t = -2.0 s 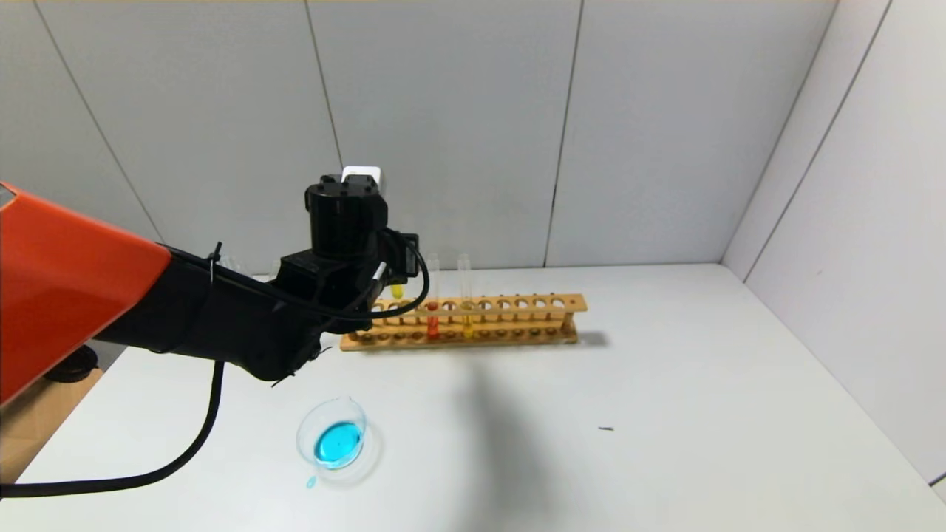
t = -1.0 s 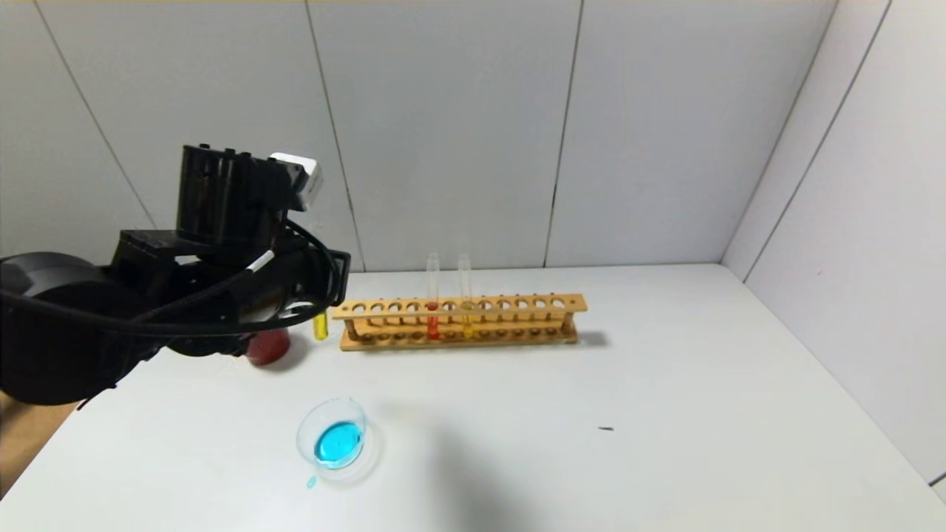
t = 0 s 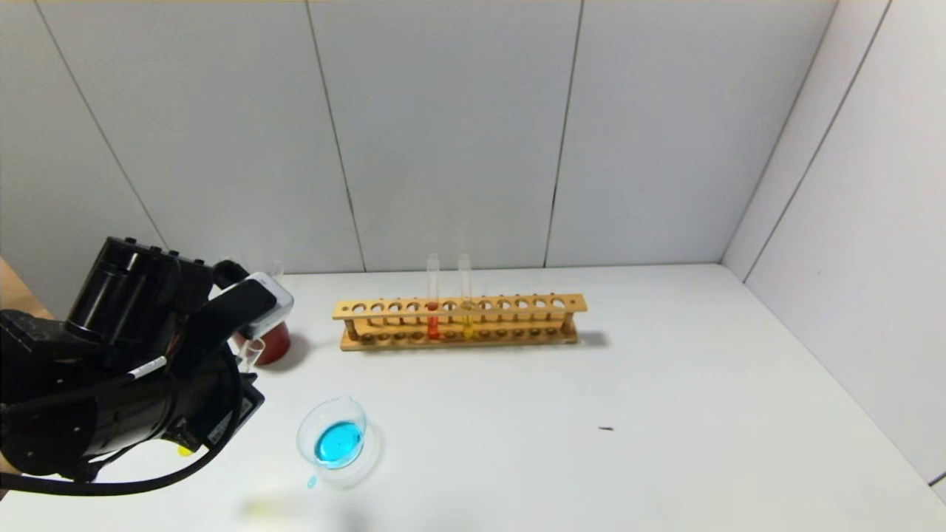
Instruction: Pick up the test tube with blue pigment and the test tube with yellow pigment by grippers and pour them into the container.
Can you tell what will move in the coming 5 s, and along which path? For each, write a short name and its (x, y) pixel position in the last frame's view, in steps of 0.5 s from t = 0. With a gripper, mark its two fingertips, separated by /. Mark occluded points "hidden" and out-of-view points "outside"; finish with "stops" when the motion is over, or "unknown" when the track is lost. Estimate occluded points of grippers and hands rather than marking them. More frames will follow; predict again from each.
test tube with yellow pigment: (219, 398) (212, 421) (206, 444) (204, 462) (218, 460) (229, 458) (230, 458) (234, 458) (237, 456) stops
robot's left gripper: (241, 368)/(251, 377) (212, 423)/(219, 434) (216, 442)/(221, 455) (247, 427)/(251, 440) (266, 427)/(269, 439) (269, 432)/(272, 444) (269, 435)/(271, 448) (276, 435)/(278, 448) stops

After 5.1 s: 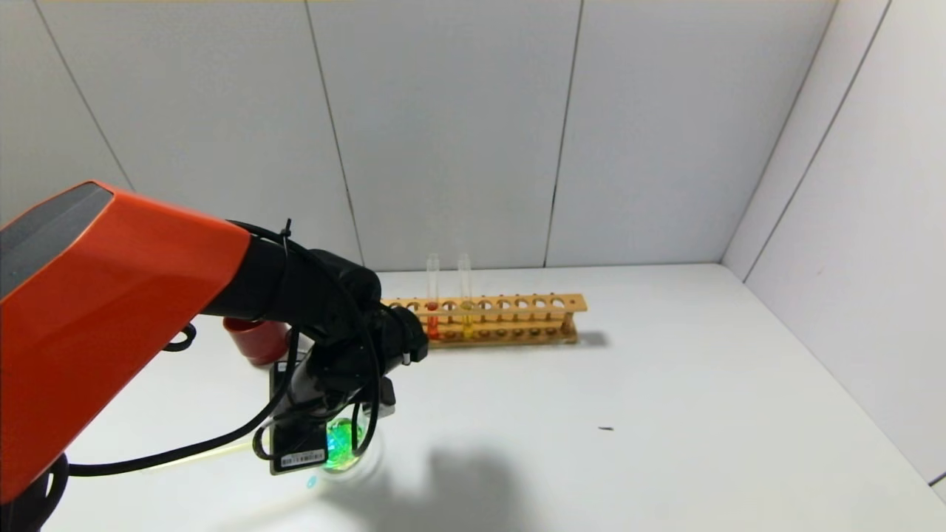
test tube with yellow pigment: (241, 449) (244, 442) (251, 429) (252, 422) (253, 418) (254, 416) (255, 415) (257, 413) (252, 411) (253, 424) (287, 416)
robot's left gripper: (279, 430)/(280, 443) (284, 428)/(284, 441) (289, 424)/(289, 437) (276, 425)/(274, 438) (273, 418)/(272, 430) (276, 418)/(274, 431) (275, 420)/(274, 432) (278, 420)/(276, 433) (284, 405)/(284, 417) (291, 397)/(296, 408) (318, 380)/(327, 387)

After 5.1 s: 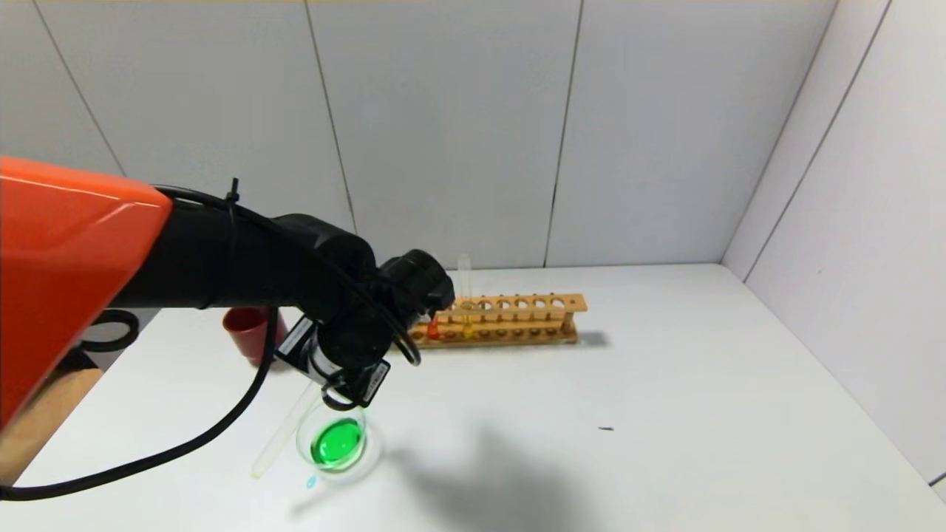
test tube with yellow pigment: (299, 412) (293, 346) (267, 313) (240, 282) (215, 256) (210, 258) (217, 263) (231, 271) (239, 288) (245, 298) (247, 302)
robot's left gripper: (324, 370)/(334, 376) (304, 311)/(315, 314) (261, 247)/(274, 248) (217, 204)/(231, 204) (197, 221)/(210, 220) (189, 223)/(201, 221) (198, 233)/(209, 231) (211, 245)/(222, 243) (218, 266)/(228, 263) (220, 271)/(234, 268) (199, 276)/(255, 264)

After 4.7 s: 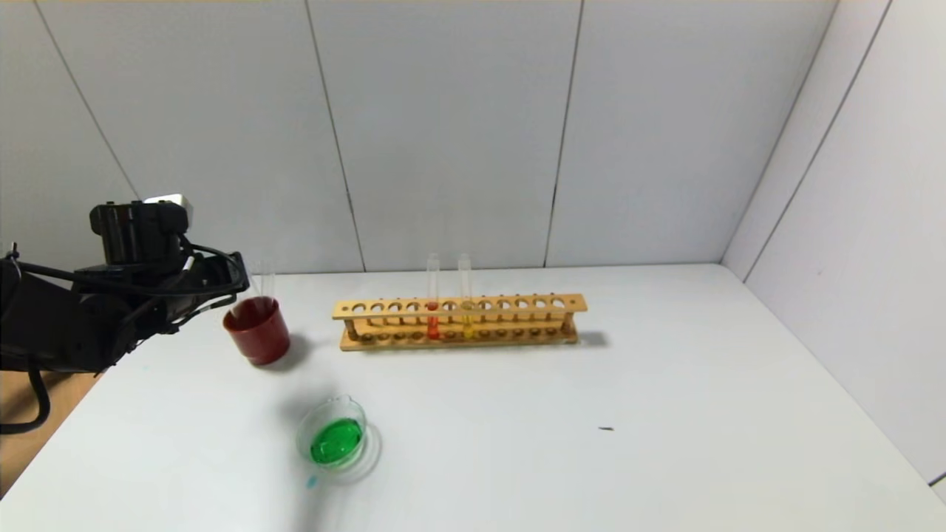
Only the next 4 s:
robot's left gripper: (215, 274)/(240, 269) (193, 276)/(258, 262) (181, 261)/(250, 245) (149, 252)/(228, 243) (49, 268)/(156, 263) outside/(50, 333) outside outside outside

